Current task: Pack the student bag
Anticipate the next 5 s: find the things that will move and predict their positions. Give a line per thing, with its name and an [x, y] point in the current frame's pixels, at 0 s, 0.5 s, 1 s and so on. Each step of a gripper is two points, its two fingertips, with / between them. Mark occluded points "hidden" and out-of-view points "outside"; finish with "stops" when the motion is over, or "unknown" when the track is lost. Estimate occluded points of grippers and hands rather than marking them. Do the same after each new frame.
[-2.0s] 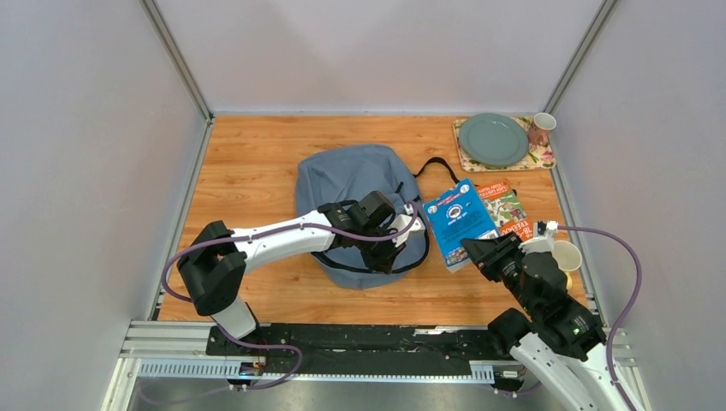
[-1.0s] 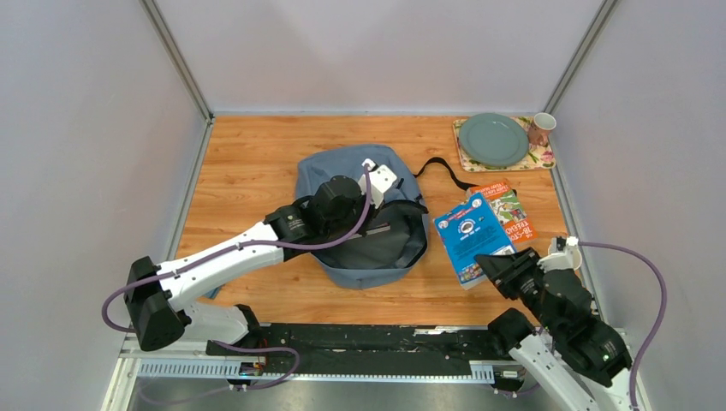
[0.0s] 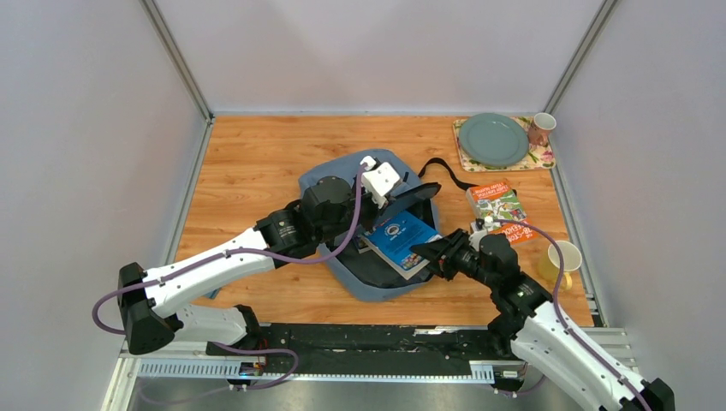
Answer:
blue book: [404, 242] [387, 233] [376, 225] [378, 228] hidden hidden hidden hidden hidden hidden hidden
robot's left gripper: [395, 199]/[395, 199] [392, 200]/[392, 200] [387, 202]/[387, 202] [388, 206]/[388, 206] [387, 208]/[387, 208] [385, 209]/[385, 209] [381, 213]/[381, 213] [369, 211]/[391, 233] [406, 209]/[426, 231] [477, 201]/[496, 214] [467, 229]/[485, 230]
robot's right gripper: [411, 249]/[412, 253] [389, 238]/[391, 243] [372, 228]/[376, 237] [377, 243]/[380, 247] [372, 234]/[373, 237] [372, 223]/[376, 237] [397, 235]/[409, 249] [459, 221]/[480, 238] [483, 208]/[514, 227] [504, 191]/[527, 214] [507, 194]/[529, 214]

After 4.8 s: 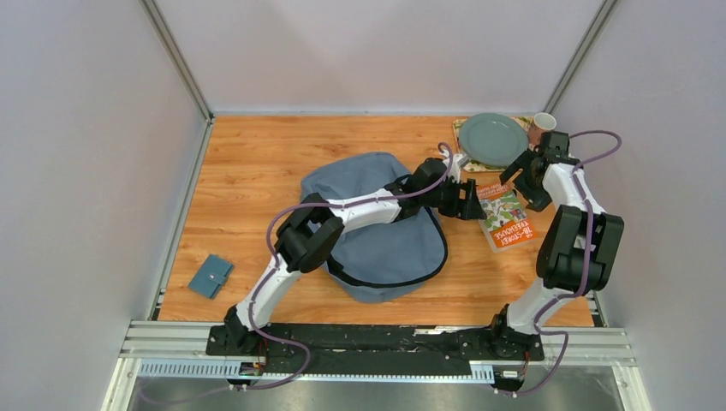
orange Treehouse book: [504, 216] [498, 219] [492, 222] [488, 225] [483, 227] [480, 230] [473, 208] [465, 199] [453, 196] [446, 199] [422, 239]
robot's left gripper: [469, 214]/[487, 218] [470, 232]/[487, 233] [468, 235]/[479, 235] [466, 237]/[473, 237] [469, 235]/[470, 235] [468, 232]/[469, 232] [466, 199]/[467, 199] [446, 194]/[447, 194] [449, 187]/[449, 187] [452, 188]/[452, 188] [407, 227]/[408, 227]
robot's right gripper: [506, 184]/[528, 205] [501, 197]/[522, 216] [495, 208]/[510, 225] [492, 219]/[505, 235] [491, 220]/[504, 236] [486, 220]/[502, 240] [494, 209]/[510, 231] [485, 198]/[495, 217] [476, 199]/[484, 216] [460, 194]/[465, 209] [447, 221]/[454, 239]

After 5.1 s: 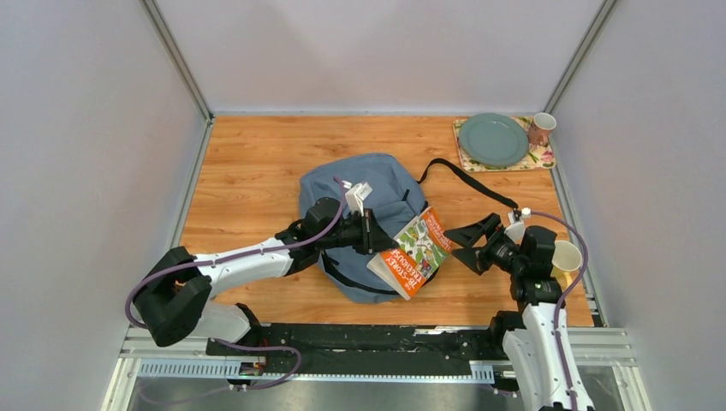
robot's left gripper: [398, 243]/[398, 243] [395, 248]/[395, 248] [388, 254]/[389, 255] [390, 257]/[391, 257] [392, 258]/[392, 258] [385, 240]/[399, 245] [398, 230]/[405, 233] [405, 233]/[405, 233] [406, 234]/[406, 234] stops
robot's right gripper: [444, 232]/[452, 249] [442, 248]/[450, 267] [439, 243]/[446, 263] [432, 244]/[439, 261] [441, 243]/[442, 246] [440, 229]/[441, 232] [439, 225]/[440, 226] [438, 222]/[440, 223] [434, 236]/[439, 237] [428, 238]/[428, 238] [423, 239]/[424, 239]

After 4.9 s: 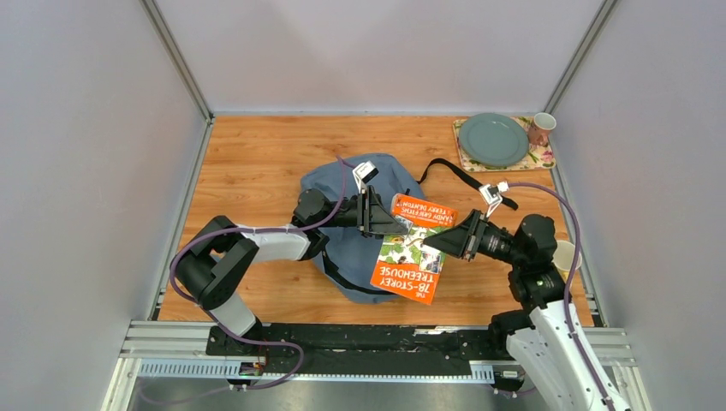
orange Treehouse book: [413, 249] [408, 244] [382, 231] [371, 218] [369, 202] [363, 203] [367, 206] [371, 209] [398, 214] [470, 223] [484, 226]
robot's left gripper: [411, 233]/[409, 230] [402, 232]/[403, 233] [371, 220]/[375, 221] [360, 208]/[362, 208] [357, 195]/[357, 195] [349, 198]/[349, 198] [355, 201]/[355, 200] [361, 203]/[360, 202] [362, 203]/[377, 203] [350, 232]/[372, 246] [388, 254]/[401, 281]
robot's right gripper: [423, 240]/[424, 240] [417, 234]/[419, 233] [428, 237]/[443, 241] [410, 251]/[419, 259] [394, 242]/[401, 247] [397, 256]/[405, 257] [387, 246]/[395, 248] [383, 230]/[386, 230] [399, 231]/[401, 232] [470, 243]/[474, 246] [477, 245]/[482, 249]

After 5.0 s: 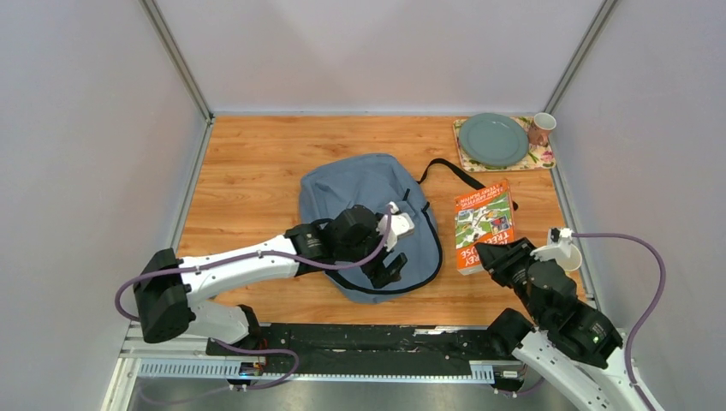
orange Treehouse book: [484, 226] [474, 229] [473, 230] [479, 232] [484, 236] [486, 236] [492, 239] [499, 242] [447, 265] [419, 257] [426, 261]
robot's left gripper: [387, 251]/[400, 278] [388, 268]/[397, 290] [399, 274]/[406, 292] [404, 286]/[406, 290] [405, 287]/[406, 291] [410, 291]/[410, 292] [410, 285]/[410, 285] [402, 228]/[402, 228] [402, 208]/[402, 208] [398, 211]/[414, 231] [373, 235]/[395, 252]
robot's right gripper: [478, 245]/[482, 249] [469, 248]/[473, 251] [465, 245]/[469, 249] [475, 249]/[479, 253] [477, 252]/[481, 256] [478, 252]/[482, 256] [481, 255]/[486, 259] [500, 255]/[504, 259] [443, 281]/[446, 285] [419, 269]/[421, 273] [426, 272]/[428, 277]

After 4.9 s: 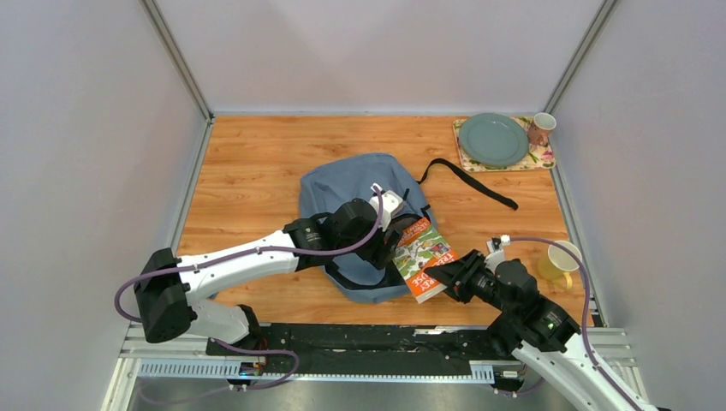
orange Treehouse book: [425, 260] [426, 263] [421, 263] [405, 256] [398, 244] [392, 235] hidden hidden hidden hidden hidden
robot's left gripper: [374, 236]/[394, 254] [387, 247]/[387, 247] [404, 209]/[404, 209] [407, 213]/[407, 213] [408, 213]/[408, 213] [408, 215]/[408, 215] [406, 215]/[406, 215] [406, 218]/[406, 218] [405, 219]/[405, 219] [399, 235]/[399, 235] [376, 248]/[390, 268]
robot's right gripper: [425, 272]/[427, 276] [429, 276]/[432, 281] [431, 279]/[433, 284] [407, 266]/[409, 270] [398, 251]/[399, 256] [388, 238]/[390, 243] [360, 227]/[367, 236] [372, 239]/[383, 251] [373, 236]/[374, 236] [409, 241]/[418, 251] [458, 261]/[475, 278]

